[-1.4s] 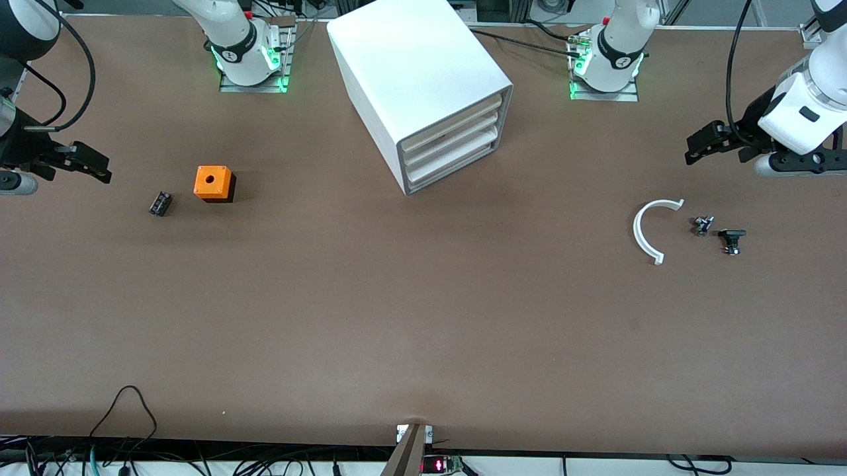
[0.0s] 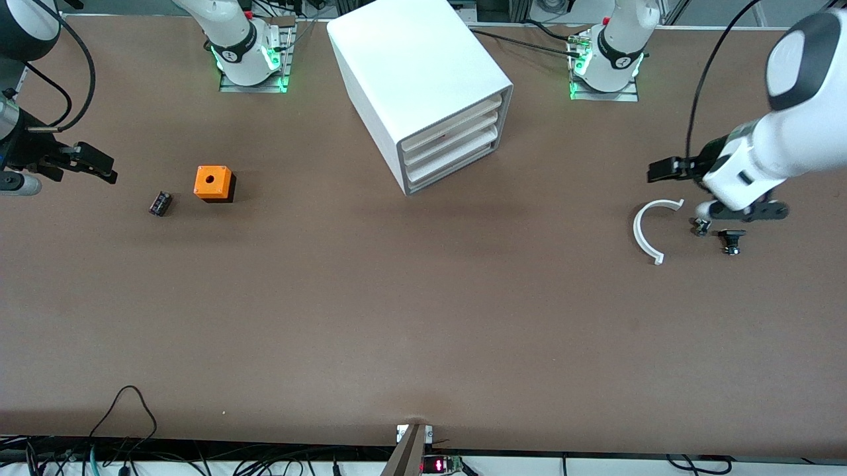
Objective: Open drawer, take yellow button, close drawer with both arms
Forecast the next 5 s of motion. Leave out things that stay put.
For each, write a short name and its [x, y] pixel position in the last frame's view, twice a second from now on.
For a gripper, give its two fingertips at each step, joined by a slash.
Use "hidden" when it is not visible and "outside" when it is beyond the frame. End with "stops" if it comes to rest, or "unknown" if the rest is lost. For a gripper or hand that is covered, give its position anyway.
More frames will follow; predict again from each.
white drawer: [449, 114] [449, 114] [449, 114] [451, 117] [457, 127] [462, 137] [468, 147] [472, 153] stops
robot's left gripper: [649, 177]/[693, 178] [521, 159]/[551, 162] [463, 121]/[490, 130] [459, 112]/[484, 123] [455, 113]/[474, 121] [484, 148]/[492, 151] [502, 178]/[512, 181] [534, 201]/[563, 211] [678, 176]/[722, 183] [692, 166]/[742, 160] [688, 166]/[739, 161]
robot's right gripper: [63, 177]/[113, 180] [88, 173]/[139, 172] [95, 170]/[145, 168] [103, 173]/[154, 168] [190, 203]/[240, 186] [256, 221]/[303, 197] [363, 204]/[396, 169] [435, 196]/[450, 159] [447, 193]/[440, 156] [463, 175]/[451, 141] [463, 180]/[452, 150]

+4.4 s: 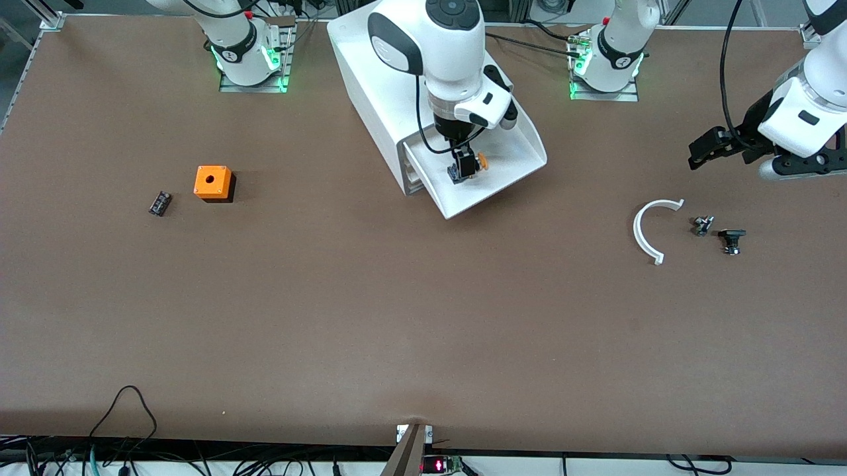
white drawer: [472, 153] [472, 153] [472, 153] [472, 153] [472, 153] [472, 153] [470, 150] [463, 140] [457, 131] [450, 116] [449, 114]
yellow button with black body: [467, 168] [467, 168] [467, 160] [416, 188] hidden hidden [187, 275] stops
robot's left gripper: [693, 165]/[743, 160] [688, 166]/[738, 161] [690, 166]/[740, 161] [690, 166]/[740, 161] [691, 166]/[741, 161] [691, 167]/[741, 161] [679, 172]/[729, 167] [574, 227]/[614, 215] [486, 198]/[520, 184] [446, 145]/[480, 134] [473, 173]/[508, 160]
robot's right gripper: [462, 176]/[449, 141] [464, 181]/[451, 148] [462, 173]/[456, 159] [425, 185]/[427, 168] [287, 237]/[305, 227] [190, 259]/[208, 255] [173, 271]/[189, 266] [171, 268]/[204, 258] [155, 261]/[198, 255] [142, 250]/[189, 249] [67, 214]/[117, 221]

